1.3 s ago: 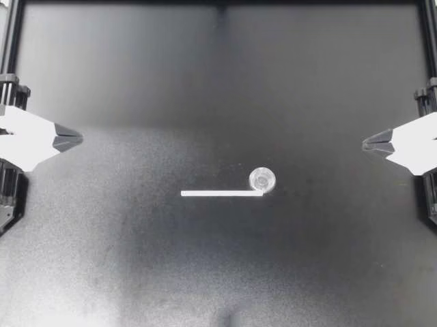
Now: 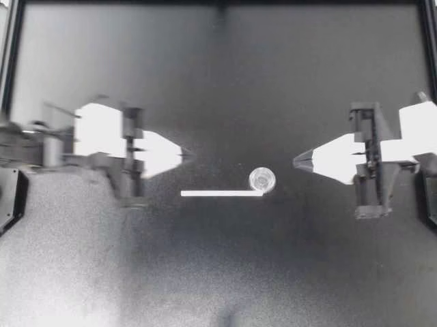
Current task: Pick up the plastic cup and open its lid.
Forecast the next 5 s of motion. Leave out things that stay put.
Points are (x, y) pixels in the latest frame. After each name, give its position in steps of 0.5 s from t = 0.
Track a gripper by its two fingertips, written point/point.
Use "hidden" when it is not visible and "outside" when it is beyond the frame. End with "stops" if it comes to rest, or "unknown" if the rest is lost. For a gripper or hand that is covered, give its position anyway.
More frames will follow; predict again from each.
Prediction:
clear plastic cup with lid: (262, 181) (262, 181) (262, 181) (262, 182) (259, 181) (253, 181) (249, 181) (230, 165) (220, 158) stops
robot's left gripper: (182, 157)/(182, 160) (221, 155)/(221, 190) (239, 168)/(239, 202) (248, 168)/(248, 201) (250, 168)/(250, 201) (251, 169)/(251, 200) (250, 175)/(250, 194) (226, 160)/(227, 182) (213, 157)/(212, 181) stops
robot's right gripper: (301, 161)/(301, 161) (278, 174)/(278, 174) (267, 179)/(267, 179) (274, 178)/(274, 178) (274, 181)/(274, 181) (266, 184)/(266, 184) (268, 180)/(268, 180) (274, 166)/(274, 166) (265, 187)/(261, 153) (244, 169)/(244, 145) (239, 166)/(240, 141)

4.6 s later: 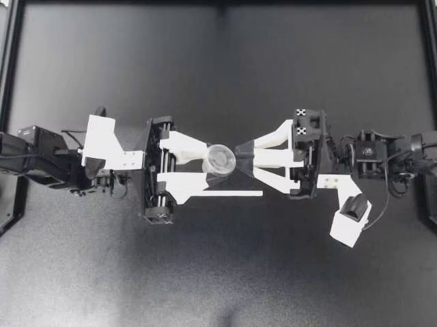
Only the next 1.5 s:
clear plastic cup with lid: (219, 160) (221, 158) (215, 160) (210, 163)
robot's right gripper: (242, 169)/(242, 145) (245, 162)/(248, 137) (262, 162)/(267, 130) (260, 177)/(261, 138)

